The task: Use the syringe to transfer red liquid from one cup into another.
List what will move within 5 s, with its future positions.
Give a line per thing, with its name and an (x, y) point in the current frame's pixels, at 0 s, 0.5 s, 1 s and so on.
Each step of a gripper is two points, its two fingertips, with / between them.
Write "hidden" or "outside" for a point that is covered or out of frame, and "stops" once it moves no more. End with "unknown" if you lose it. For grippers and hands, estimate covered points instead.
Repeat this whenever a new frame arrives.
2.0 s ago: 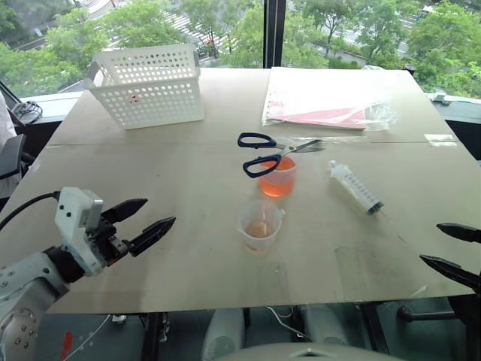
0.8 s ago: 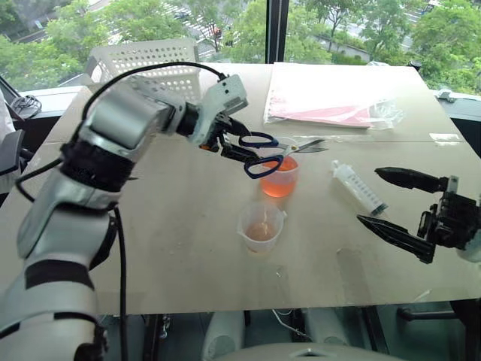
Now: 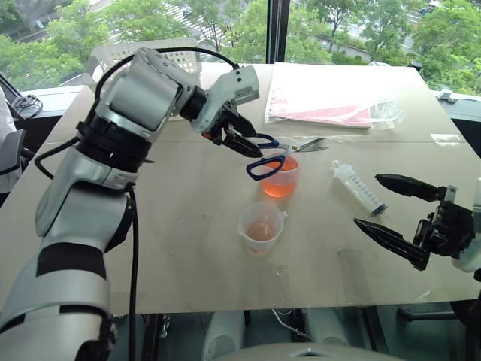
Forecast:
blue-handled scissors: (276, 153) (276, 153) (276, 153) (277, 150) (215, 114) (216, 162) (216, 172) stops
large clear syringe: (358, 188) (358, 188) (358, 188) (358, 188) (358, 188) (358, 188) (358, 188) (358, 188) (358, 188) (345, 176) (313, 145)
left gripper: (257, 135)/(263, 156) (256, 144)/(260, 164) (259, 147)/(262, 166) (256, 151)/(258, 159) (197, 125)/(200, 130) (206, 169)/(208, 174) (189, 133)/(216, 156) (211, 152)/(237, 186) (239, 180)/(262, 226) (239, 182)/(263, 227) (216, 154)/(244, 189)
right gripper: (374, 177)/(353, 219) (371, 181)/(350, 223) (371, 183)/(350, 225) (370, 179)/(349, 221) (365, 177)/(346, 220) (349, 166)/(337, 214) (362, 171)/(347, 211) (357, 169)/(344, 194) (343, 170)/(335, 182) (329, 163)/(322, 171) (308, 133)/(296, 142)

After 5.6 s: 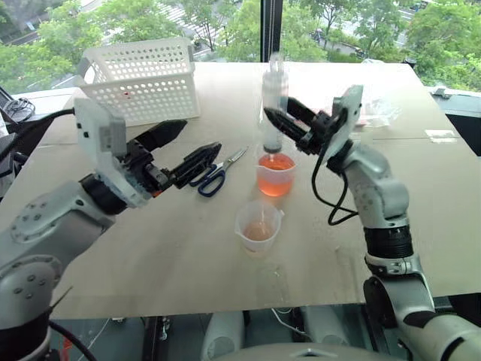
large clear syringe: (274, 108) (273, 126) (271, 134) (269, 135) (268, 135) (268, 135) (270, 132) (273, 128) (270, 127) (265, 125) (276, 103)
left gripper: (187, 121)/(222, 144) (196, 112)/(227, 138) (198, 93)/(228, 123) (224, 76)/(250, 104) (237, 68)/(261, 95) (248, 71)/(268, 99) (261, 79)/(271, 97) (271, 79)/(273, 87) (258, 70)/(266, 81) (228, 69)/(247, 89) (210, 104)/(231, 126)
right gripper: (282, 98)/(264, 108) (280, 113)/(263, 125) (277, 122)/(261, 134) (276, 122)/(258, 135) (275, 122)/(258, 135) (275, 124)/(257, 135) (277, 121)/(260, 133) (281, 118)/(263, 130) (278, 121)/(261, 134) (273, 122)/(256, 135) (284, 99)/(265, 109)

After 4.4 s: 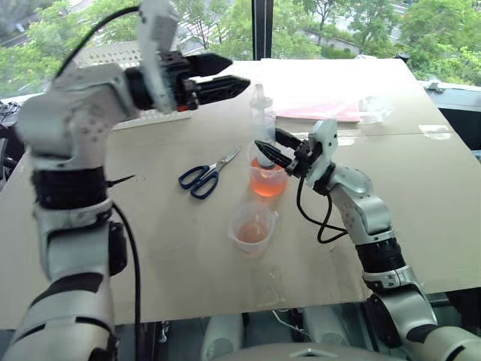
large clear syringe: (263, 131) (275, 104) (282, 101) (275, 110) (253, 158) (246, 186) (243, 189) (244, 190) (245, 191) (249, 184) (252, 183)
left gripper: (233, 62)/(251, 82) (210, 98)/(232, 120) (208, 127)/(228, 152) (195, 199)/(212, 237) (197, 197)/(215, 236) (209, 144)/(226, 176) (237, 140)/(237, 154) (242, 148)/(240, 158) (235, 155)/(240, 165) (205, 165)/(222, 198) (230, 162)/(250, 198)
right gripper: (271, 128)/(254, 141) (283, 100)/(263, 111) (290, 97)/(271, 105) (286, 114)/(262, 130) (263, 158)/(243, 179) (253, 180)/(239, 200) (251, 183)/(236, 204) (252, 183)/(238, 203) (252, 180)/(238, 201) (257, 172)/(240, 193) (261, 171)/(243, 193)

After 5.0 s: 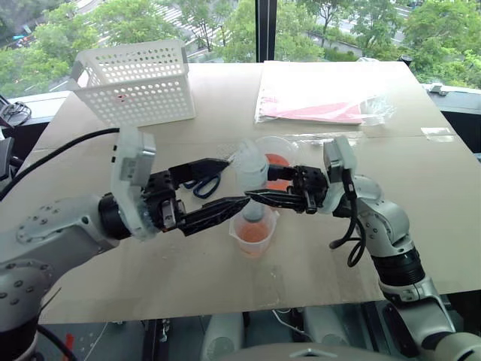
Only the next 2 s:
large clear syringe: (252, 183) (309, 112) (356, 170) (342, 170) (350, 171)
left gripper: (230, 162)/(250, 198) (230, 160)/(253, 196) (223, 197)/(250, 240) (217, 181)/(249, 220) (150, 183)/(186, 193)
right gripper: (261, 171)/(243, 193) (322, 100)/(298, 118) (348, 156)/(340, 164) (343, 158)/(326, 171) (389, 174)/(373, 201)

